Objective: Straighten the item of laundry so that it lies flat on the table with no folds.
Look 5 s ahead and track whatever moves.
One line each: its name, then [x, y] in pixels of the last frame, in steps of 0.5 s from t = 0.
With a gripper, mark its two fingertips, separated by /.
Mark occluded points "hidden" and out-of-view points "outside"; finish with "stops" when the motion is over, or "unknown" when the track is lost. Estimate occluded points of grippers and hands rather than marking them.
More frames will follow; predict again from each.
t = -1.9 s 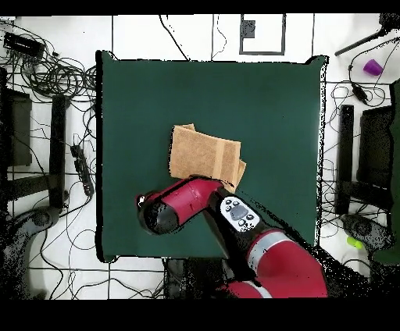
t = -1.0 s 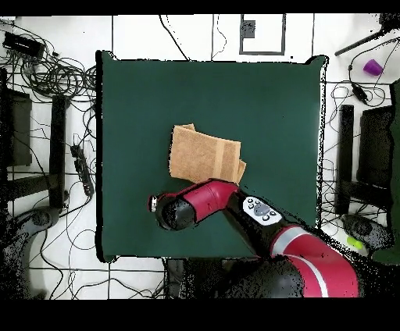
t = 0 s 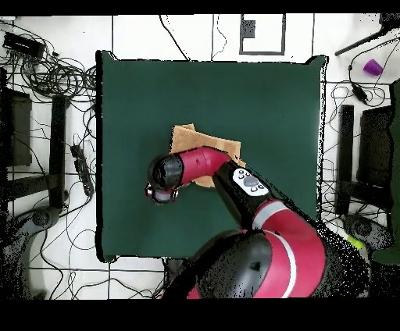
gripper: [156, 197]/[167, 199] [155, 196]/[167, 199] [155, 196]/[166, 198] [153, 193]/[165, 195] [142, 164]/[154, 167] [130, 148]/[142, 151] [122, 157]/[134, 159] [126, 159]/[137, 162] [143, 150]/[154, 154] [157, 143]/[168, 147] [148, 152]/[159, 155]

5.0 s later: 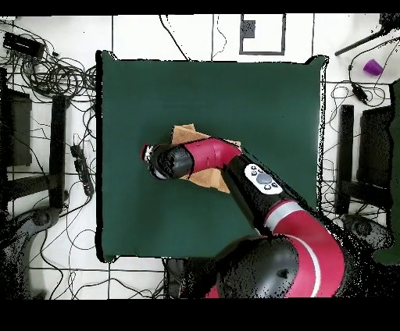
gripper: [148, 152]/[159, 155] [149, 151]/[160, 154] [159, 151]/[170, 155] [165, 148]/[176, 152] [168, 147]/[179, 151] [179, 148]/[189, 153] [171, 152]/[182, 156] [160, 158]/[171, 160] [165, 156]/[175, 159] [174, 151]/[185, 155] [179, 147]/[190, 151]

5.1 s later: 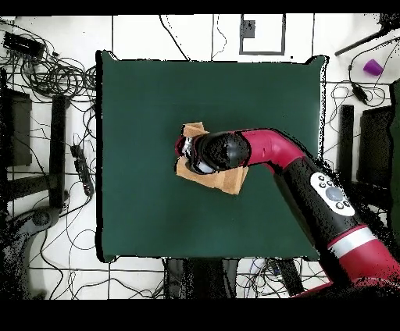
tan folded towel: [212, 159] [212, 159] [203, 155] [198, 151] stops
gripper: [180, 147]/[191, 151] [182, 151]/[193, 154] [168, 152]/[180, 155] [163, 147]/[174, 149] [162, 146]/[173, 149] [162, 146]/[173, 148] [171, 147]/[173, 148] stops

